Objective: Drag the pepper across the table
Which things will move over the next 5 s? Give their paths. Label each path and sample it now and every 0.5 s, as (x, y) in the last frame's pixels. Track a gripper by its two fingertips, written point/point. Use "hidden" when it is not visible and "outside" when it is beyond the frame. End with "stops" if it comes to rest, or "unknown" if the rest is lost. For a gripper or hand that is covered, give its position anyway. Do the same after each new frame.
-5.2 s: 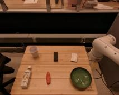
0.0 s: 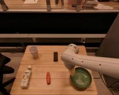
robot's right gripper: (73, 75)/(65, 63) (71, 76)/(63, 65) (68, 77)/(60, 66) (67, 79)/(58, 68) (63, 81)/(54, 70) (62, 81)/(53, 71) (60, 81)/(51, 72) (59, 82)/(50, 73) (58, 83)/(49, 74) (58, 83)/(49, 75) (58, 84)/(49, 75)

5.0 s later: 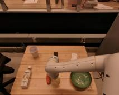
robot's right gripper: (58, 84)/(49, 75) (55, 82)/(51, 78) (53, 81)/(53, 81) (54, 81)/(54, 80) (55, 81)/(55, 80) (57, 80)/(57, 79) (58, 79)/(57, 78) (59, 77)/(59, 77) (60, 76)/(60, 76) (60, 76)/(60, 75) (60, 75)/(60, 75)

